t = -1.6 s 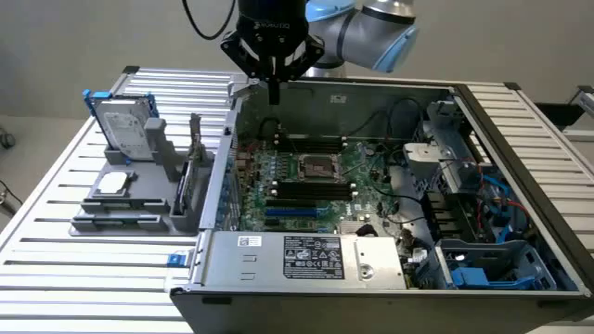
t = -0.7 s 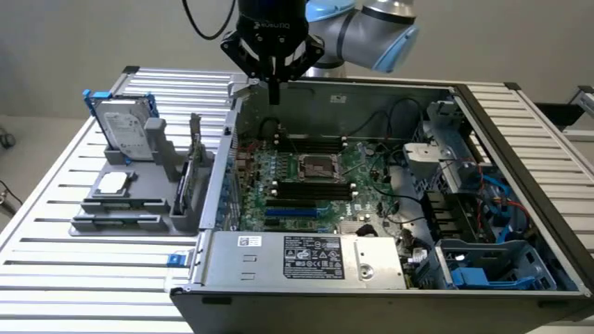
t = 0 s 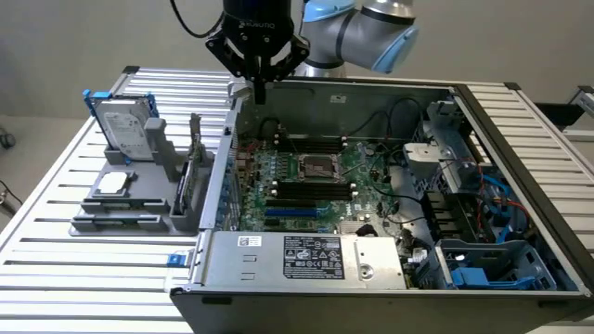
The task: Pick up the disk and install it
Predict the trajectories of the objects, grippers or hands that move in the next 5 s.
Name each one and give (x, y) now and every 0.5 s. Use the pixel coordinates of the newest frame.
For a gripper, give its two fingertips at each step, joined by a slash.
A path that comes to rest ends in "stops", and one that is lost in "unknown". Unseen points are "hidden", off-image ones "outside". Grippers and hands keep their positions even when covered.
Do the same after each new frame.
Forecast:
gripper: (262, 107)/(262, 107) (245, 107)/(245, 107) (230, 108)/(229, 108) (215, 110)/(214, 110) (200, 111)/(200, 111) (187, 108)/(186, 108) (174, 103)/(173, 103) (162, 98)/(161, 98) (150, 93)/(150, 93) (138, 88)/(138, 88) (126, 87)/(125, 87)

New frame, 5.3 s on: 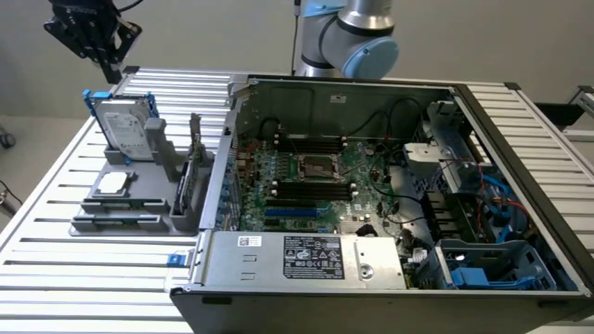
gripper: (118, 86)/(118, 86) (106, 85)/(105, 85) (101, 82)/(101, 82) stops

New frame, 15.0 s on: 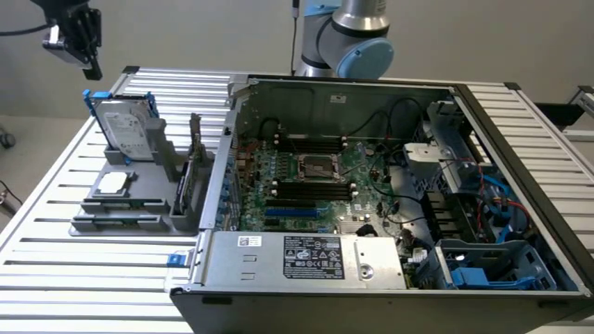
gripper: (97, 82)/(97, 83) (96, 82)/(96, 83) (99, 80)/(96, 85) (103, 77)/(96, 89) (106, 76)/(97, 92) (107, 80)/(99, 95) (108, 84)/(100, 100) (110, 88)/(102, 104) (111, 93)/(103, 108) (112, 97)/(104, 112) (113, 101)/(105, 116)

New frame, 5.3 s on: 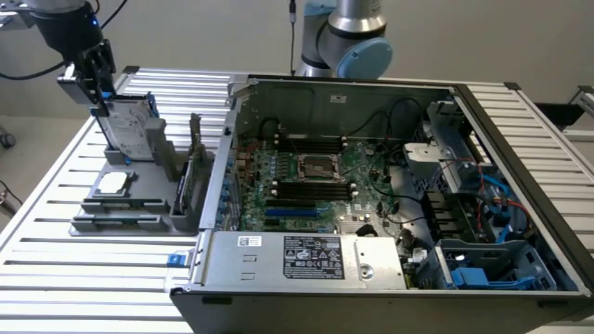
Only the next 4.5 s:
gripper: (114, 103)/(106, 119) (116, 107)/(108, 122) (116, 108)/(109, 123) (117, 109)/(109, 124) (117, 110)/(110, 125) stops

